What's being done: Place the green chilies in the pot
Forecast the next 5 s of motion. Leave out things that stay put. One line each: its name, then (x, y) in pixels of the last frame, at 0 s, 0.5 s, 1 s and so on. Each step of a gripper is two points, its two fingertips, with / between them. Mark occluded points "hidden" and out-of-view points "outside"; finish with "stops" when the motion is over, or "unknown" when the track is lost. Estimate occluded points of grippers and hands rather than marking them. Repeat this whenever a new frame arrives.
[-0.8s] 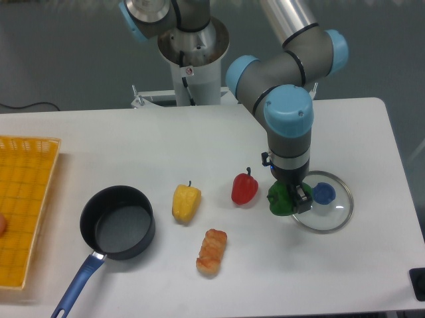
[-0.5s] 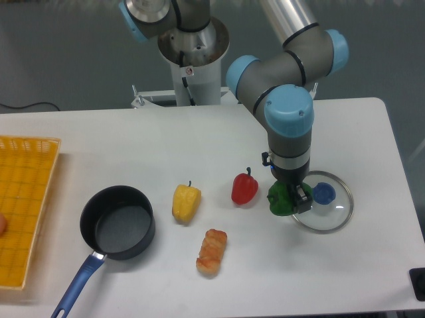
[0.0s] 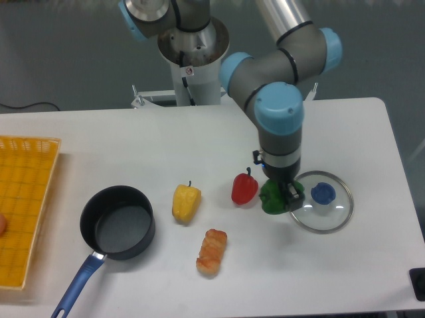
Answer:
green bell pepper: (280, 197) (235, 194) (185, 196) (141, 198) (126, 206) (122, 214) (122, 220) (122, 225) (120, 224) (119, 224) (117, 224)
gripper: (288, 203)/(280, 189) (241, 200)/(233, 186) (182, 203)/(174, 190) (144, 203)/(136, 190) (127, 213)/(121, 201) (127, 220)/(120, 208) (124, 226)/(116, 211) (126, 231)/(114, 208) (126, 232)/(113, 204) (134, 229)/(120, 201) (190, 222)/(168, 199)

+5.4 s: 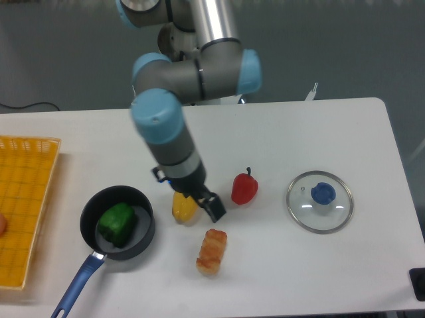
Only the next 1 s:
gripper: (216, 217)/(191, 194) (258, 214)/(232, 188) (288, 199)/(261, 173)

